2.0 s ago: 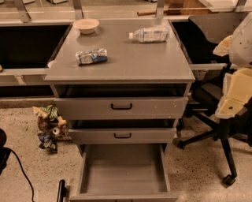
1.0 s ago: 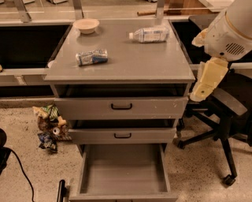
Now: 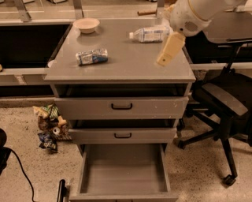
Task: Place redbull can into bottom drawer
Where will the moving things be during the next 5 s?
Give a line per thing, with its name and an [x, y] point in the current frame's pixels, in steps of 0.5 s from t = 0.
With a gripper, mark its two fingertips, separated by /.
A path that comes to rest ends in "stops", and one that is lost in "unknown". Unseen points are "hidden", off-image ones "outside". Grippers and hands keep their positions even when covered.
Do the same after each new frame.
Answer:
Red Bull can: [92, 57] [92, 57] [92, 57] [92, 57] [92, 57] [92, 57] [92, 57] [90, 57] [89, 55] [89, 53] [91, 52]
robot gripper with yellow fingers: [160, 64]/[163, 15] [138, 52]/[143, 2] [127, 55]/[135, 9] [111, 59]/[122, 20] [100, 63]/[110, 29] [92, 67]/[101, 37] [88, 68]/[95, 43] [87, 63]/[90, 49] [87, 59]/[89, 49] [87, 56]/[89, 47] [88, 55]/[91, 45]

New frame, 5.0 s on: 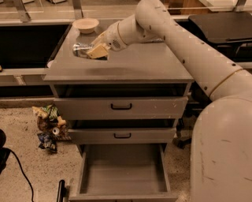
Red Bull can: [91, 52] [86, 59] [82, 73] [81, 86] [80, 100] [83, 116] [92, 137] [97, 148] [102, 160] [108, 165] [114, 170]
robot gripper with yellow fingers: [88, 55]/[91, 45] [84, 63]/[86, 52] [80, 77]/[82, 65] [79, 91]/[81, 79] [77, 105]/[79, 92] [81, 120]/[83, 108] [90, 141]/[93, 129] [96, 153]/[98, 141] [101, 165]/[104, 152] [107, 170]/[110, 158] [113, 175]/[115, 164]

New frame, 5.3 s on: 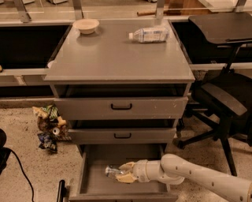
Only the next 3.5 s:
Red Bull can: [118, 174] [118, 175] [120, 174] [122, 172] [124, 168] [125, 170] [120, 175] [116, 178]
robot gripper with yellow fingers: [117, 178]/[119, 168] [117, 178]/[119, 168] [119, 178]/[121, 169] [121, 175]/[124, 166] [123, 171]/[126, 163] [123, 172]/[128, 162] [122, 176]/[130, 158] [122, 179]/[132, 156]

